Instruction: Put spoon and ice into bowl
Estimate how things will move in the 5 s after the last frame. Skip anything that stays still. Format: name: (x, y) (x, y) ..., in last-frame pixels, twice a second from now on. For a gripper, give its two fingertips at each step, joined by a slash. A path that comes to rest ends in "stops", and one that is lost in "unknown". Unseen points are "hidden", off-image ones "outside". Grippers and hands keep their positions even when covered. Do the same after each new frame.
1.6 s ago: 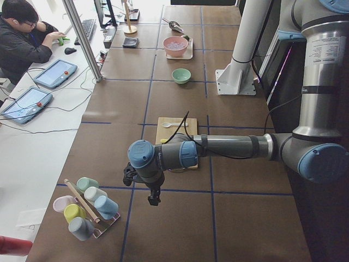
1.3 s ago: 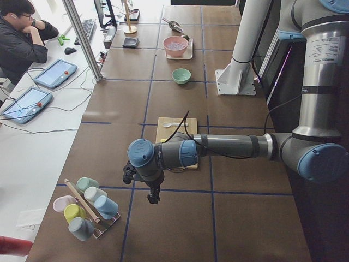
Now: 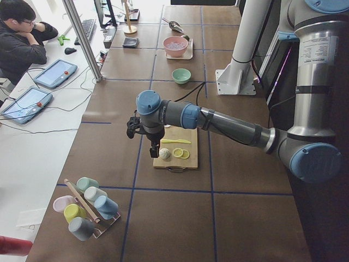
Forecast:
white spoon: (174, 125) (174, 125) (174, 125) (174, 125) (174, 125) (174, 125) (174, 125) (174, 124) (175, 117) (179, 100) (182, 82)
robot's left gripper: (157, 158)/(160, 140) (162, 143)/(164, 127) (169, 129)/(168, 116) (172, 127)/(171, 115) (175, 130)/(174, 119) (176, 129)/(175, 119) (176, 129)/(175, 122) (176, 127)/(175, 124) (176, 123)/(176, 121) (177, 108)/(176, 106) (180, 84)/(180, 82)
robot's right gripper: outside outside outside outside outside outside outside outside outside (168, 1)/outside (168, 9)/(170, 6)

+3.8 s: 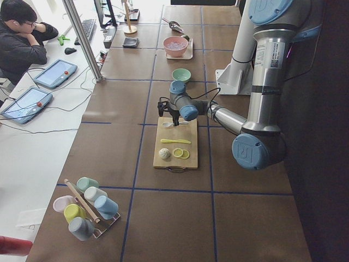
white spoon: (174, 124) (177, 106) (181, 89) (184, 71) (184, 69) (185, 70) (185, 73) stops
robot's left gripper: (176, 125)/(175, 123) (177, 115)/(177, 113) (177, 93)/(177, 91) (184, 73)/(184, 72) (184, 70)/(184, 69) (187, 71)/(186, 70) (187, 74)/(184, 67) (182, 75)/(177, 66) (181, 85)/(179, 75) (180, 94)/(179, 83) (178, 101)/(179, 89)
robot's right gripper: outside outside (168, 6)/(170, 4) (168, 13)/(170, 10) (168, 17)/(170, 14) (168, 21)/(170, 17) (169, 23)/(171, 20) (171, 30)/(172, 25) (172, 37)/(173, 32) (175, 44)/(175, 38) (177, 48)/(177, 42)

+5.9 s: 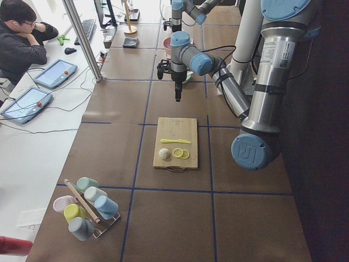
clear ice cube: hidden hidden hidden hidden (181, 64) (181, 66) (180, 69) (179, 77) stops
robot's left gripper: (178, 101)/(179, 89) (178, 102)/(178, 90) (178, 103)/(178, 91) (175, 119)/(178, 107) (167, 141)/(171, 127) (163, 161)/(169, 145) (164, 170)/(172, 154) (162, 183)/(170, 166) (161, 196)/(169, 177) (162, 193)/(164, 173) (162, 193)/(164, 172)
robot's right gripper: (177, 48)/(177, 43) (175, 45)/(175, 43) (175, 41)/(175, 39) (179, 52)/(179, 50) (181, 66)/(181, 64) (181, 69)/(181, 67) (180, 69)/(180, 65) (176, 58)/(176, 51) (168, 32)/(167, 26) (164, 12)/(162, 7) (168, 2)/outside

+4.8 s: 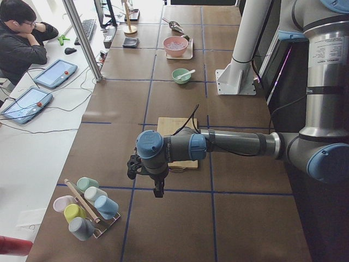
robot's right gripper: (166, 5)/(164, 1) (170, 1)/outside (173, 1)/outside stops

